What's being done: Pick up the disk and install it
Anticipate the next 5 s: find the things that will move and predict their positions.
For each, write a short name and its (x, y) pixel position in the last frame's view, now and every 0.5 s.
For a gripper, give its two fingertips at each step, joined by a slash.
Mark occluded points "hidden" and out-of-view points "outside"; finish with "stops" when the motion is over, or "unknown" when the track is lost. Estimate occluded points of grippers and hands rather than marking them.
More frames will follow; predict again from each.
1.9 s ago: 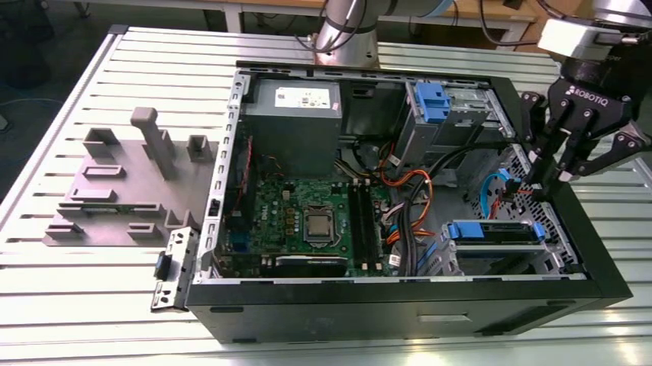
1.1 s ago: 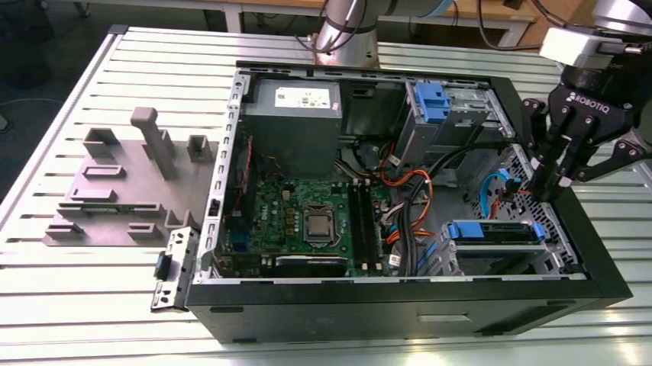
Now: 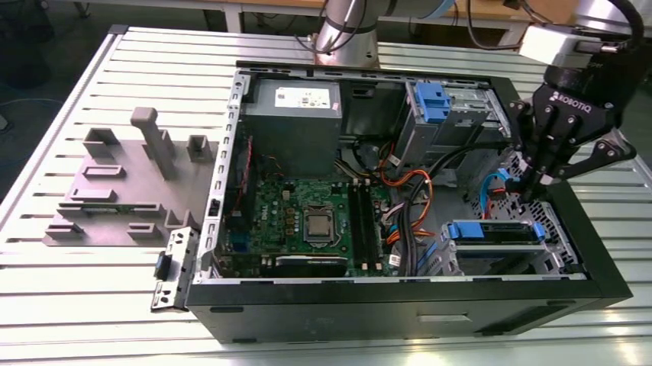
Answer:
gripper: (525, 193)/(530, 196) (524, 195)/(528, 198) (525, 198)/(529, 202) (526, 199)/(530, 202) (524, 199)/(529, 202) (522, 198)/(525, 202) (523, 204)/(527, 207) (524, 211)/(528, 214) stops

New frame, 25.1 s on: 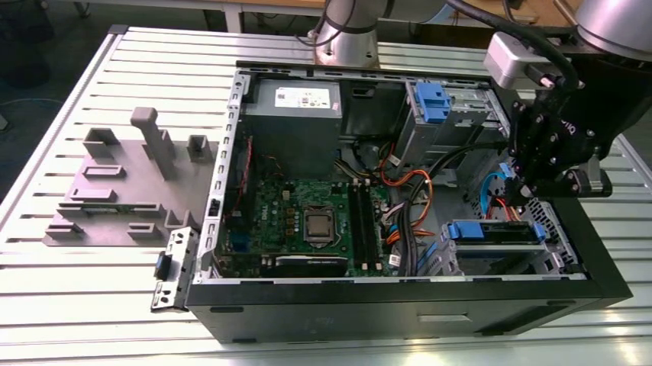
gripper: (515, 201)/(515, 202) (514, 201)/(514, 201) (514, 201)/(514, 201) (514, 200)/(514, 200) (512, 195)/(512, 196) (510, 192)/(510, 192) (510, 191)/(510, 192) (510, 191)/(510, 192) (510, 191)/(510, 192) (509, 189)/(509, 190) (505, 180)/(506, 180)

